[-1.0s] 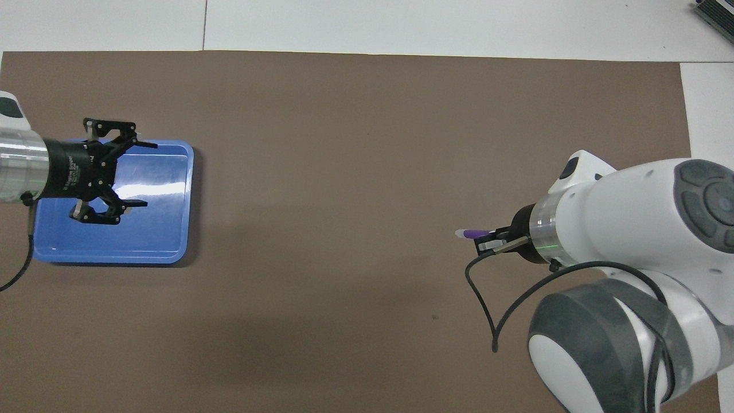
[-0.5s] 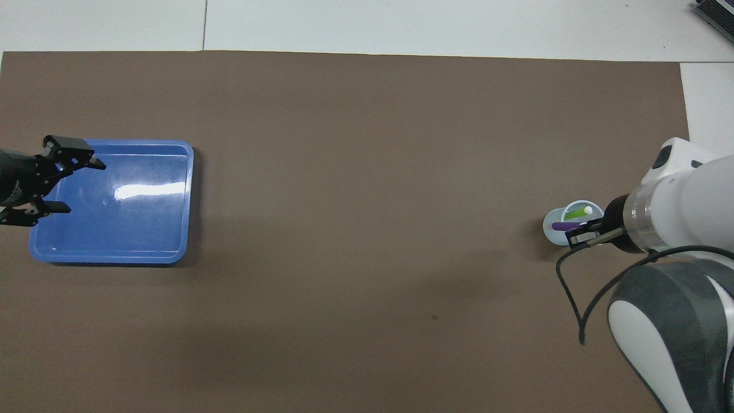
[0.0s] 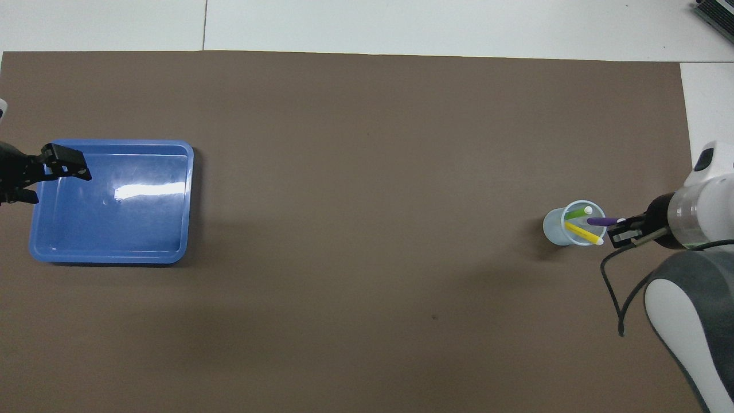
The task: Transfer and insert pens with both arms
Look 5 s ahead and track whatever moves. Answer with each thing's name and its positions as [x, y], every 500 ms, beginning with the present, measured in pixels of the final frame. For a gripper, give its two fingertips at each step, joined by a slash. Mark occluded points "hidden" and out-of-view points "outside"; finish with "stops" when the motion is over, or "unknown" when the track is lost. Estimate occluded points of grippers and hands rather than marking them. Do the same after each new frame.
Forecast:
purple pen: [604, 221] [601, 222] [594, 221] [588, 221] [576, 225] stops
green pen: [577, 213] [576, 212] [573, 216] [568, 225] stops
robot's left gripper: [84, 174]/[34, 196] [59, 193]/outside [83, 193]/[27, 201] [84, 193]/[28, 201] [71, 194]/[12, 203] [63, 205]/[1, 215] stops
robot's right gripper: [621, 226]/[611, 229] [618, 227]/[608, 231] [607, 226]/[598, 229] [610, 224]/[598, 228] [631, 218]/[586, 232] [642, 211]/[595, 226] [663, 196]/[612, 212] [674, 178]/[620, 194] [703, 170]/[646, 182] [697, 176]/[641, 185] [696, 182]/[639, 186]

